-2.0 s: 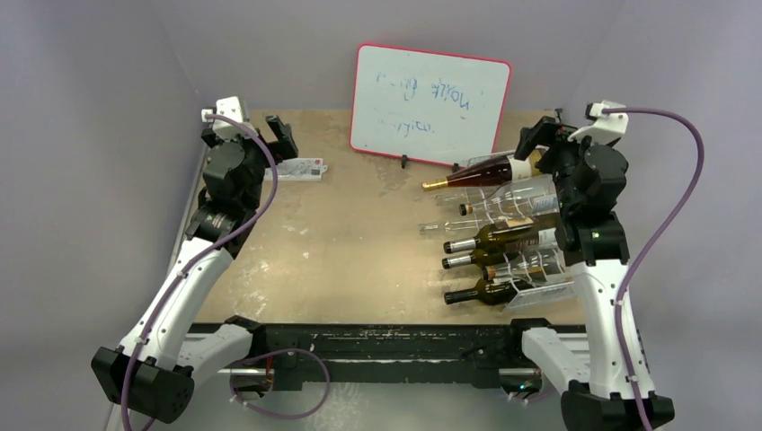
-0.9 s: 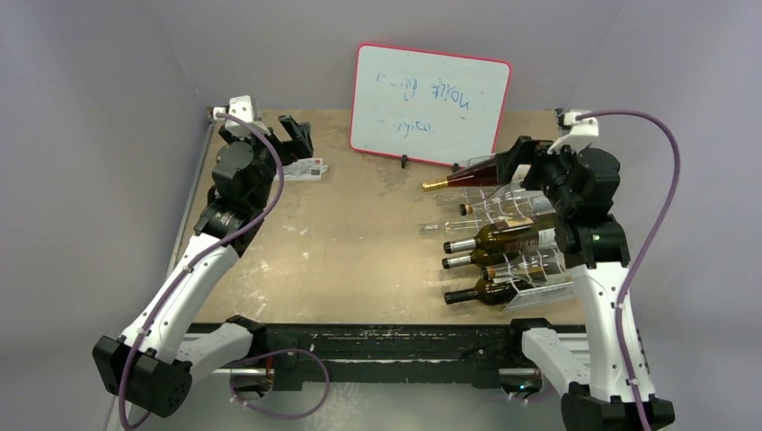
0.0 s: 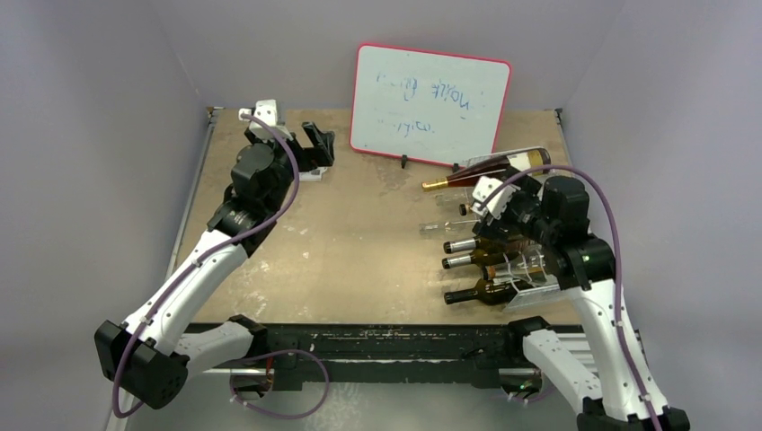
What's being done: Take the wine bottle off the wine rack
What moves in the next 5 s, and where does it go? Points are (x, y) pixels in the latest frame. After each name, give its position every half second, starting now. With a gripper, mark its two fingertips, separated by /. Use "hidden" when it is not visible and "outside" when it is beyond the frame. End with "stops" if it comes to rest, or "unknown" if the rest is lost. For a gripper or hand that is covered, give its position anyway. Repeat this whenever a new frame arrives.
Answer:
robot's right gripper: (481, 215)/(501, 179) (480, 209)/(496, 174) (471, 208)/(476, 178) (470, 213)/(473, 184) (466, 216)/(467, 190) (468, 216)/(468, 194) (468, 208)/(468, 195) (471, 193)/(473, 181) (480, 179)/(487, 168) (487, 176)/(495, 166) (492, 171)/(503, 162)

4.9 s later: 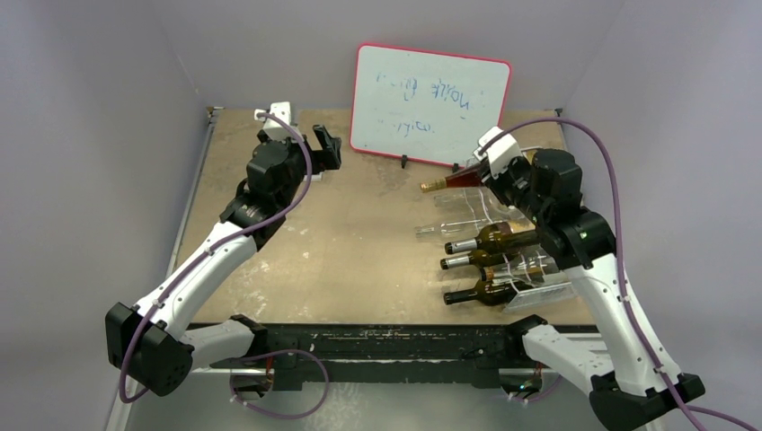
clear glass bottle with dark cap: (519, 196) (508, 180) (469, 177) (379, 181) (355, 166) (349, 162) stops
robot's left gripper: (303, 141)/(339, 138) (303, 141)/(339, 138) (301, 141)/(336, 138) (260, 148)/(298, 135) (233, 148)/(271, 127) (233, 147)/(272, 127) (237, 145)/(277, 127) (236, 144)/(277, 127) (232, 146)/(272, 128) (249, 176)/(278, 155) (283, 189)/(300, 164)
robot's right gripper: (491, 171)/(502, 162) (497, 149)/(510, 141) (458, 139)/(469, 131) (366, 145)/(374, 136) (339, 135)/(347, 128) (332, 132)/(340, 125) (332, 131)/(340, 124) (319, 115)/(342, 99) (363, 81)/(405, 68) (414, 147)/(453, 132) (418, 162)/(456, 155)

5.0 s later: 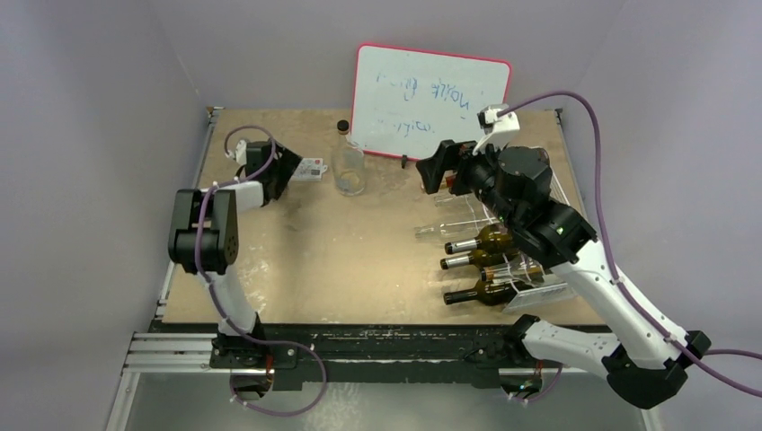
flat white printed packet: (295, 169) (304, 139) stops
robot's left gripper: (285, 184)/(301, 159) (283, 152)/(301, 129) (230, 93)/(257, 70) (242, 89)/(271, 72) (248, 90)/(278, 76) (247, 91)/(278, 78) (245, 91)/(275, 78) stops
robot's right gripper: (419, 161)/(457, 154) (437, 170)/(477, 156) (416, 181)/(450, 156) (429, 205)/(448, 176) (435, 208)/(443, 179) (438, 193)/(443, 170) (443, 187)/(446, 168) (444, 179)/(444, 168) (448, 175)/(450, 164) (461, 163)/(467, 153) (472, 158)/(480, 149)

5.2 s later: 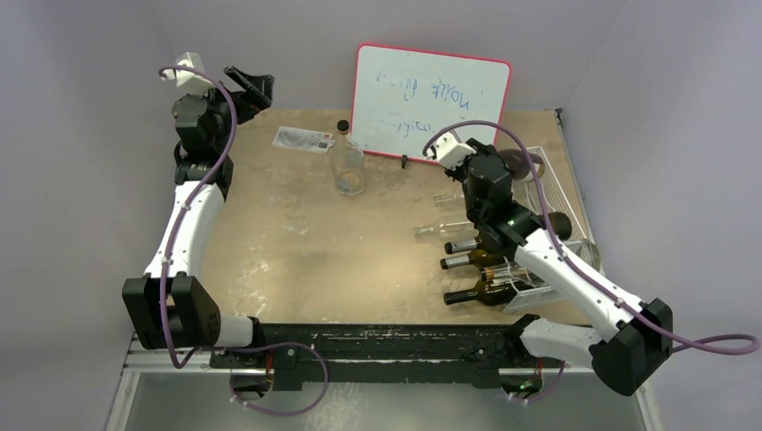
red wine bottle with gold foil: (502, 162) hidden hidden hidden hidden (382, 166) (389, 165) (383, 158) (380, 155) stops
robot's right gripper: (478, 152)/(488, 144) (476, 134)/(488, 127) (467, 122)/(479, 115) (447, 103)/(460, 95) (382, 123)/(391, 115) (362, 122)/(371, 115) (367, 112)/(376, 107) stops

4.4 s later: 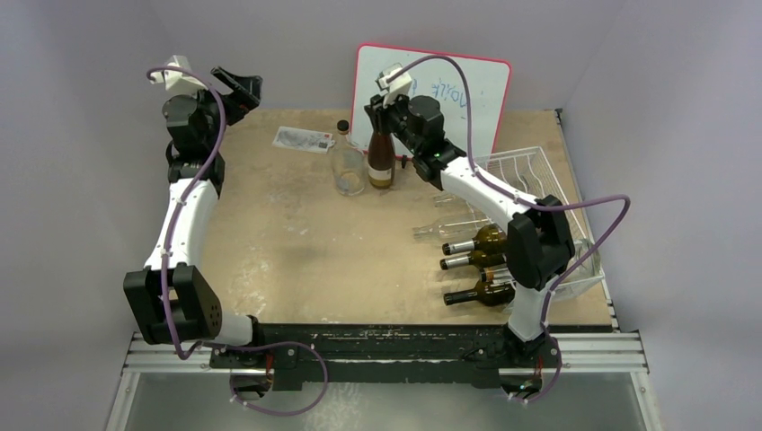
robot's left gripper: (234, 93)/(258, 78) (233, 91)/(257, 75) (232, 89)/(256, 73) (233, 89)/(256, 73) (248, 91)/(273, 77) (262, 98)/(292, 87) stops
robot's right gripper: (365, 104)/(374, 99) (365, 107)/(374, 102) (354, 86)/(386, 68) (393, 100)/(432, 77) (430, 168)/(463, 138) (442, 226)/(460, 190) (451, 257)/(458, 224) (452, 258)/(456, 229) (458, 259)/(460, 234) (458, 256)/(459, 239) (458, 248)/(459, 235)

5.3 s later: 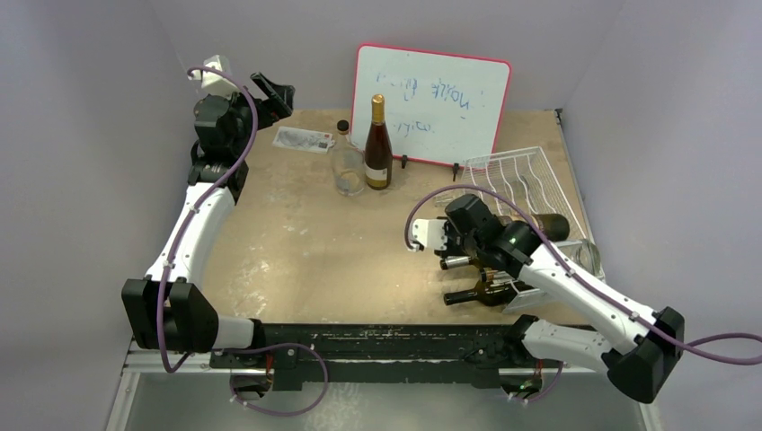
olive green wine bottle: (513, 232) (511, 226) (495, 214) (442, 191) (379, 182) (324, 185) (304, 167) (304, 158) (310, 161) stops
robot's left gripper: (261, 98)/(291, 87) (261, 98)/(291, 87) (261, 98)/(291, 87) (261, 98)/(291, 87) (246, 99)/(277, 87) (215, 99)/(246, 83) stops
robot's right gripper: (460, 239)/(461, 226) (459, 215)/(463, 203) (465, 183)/(472, 172) (433, 153)/(442, 142) (358, 153)/(365, 143) (297, 166)/(304, 158) (287, 137)/(294, 130) (287, 131)/(295, 124) (290, 135)/(298, 129) (289, 132)/(303, 122) (283, 128)/(304, 112)

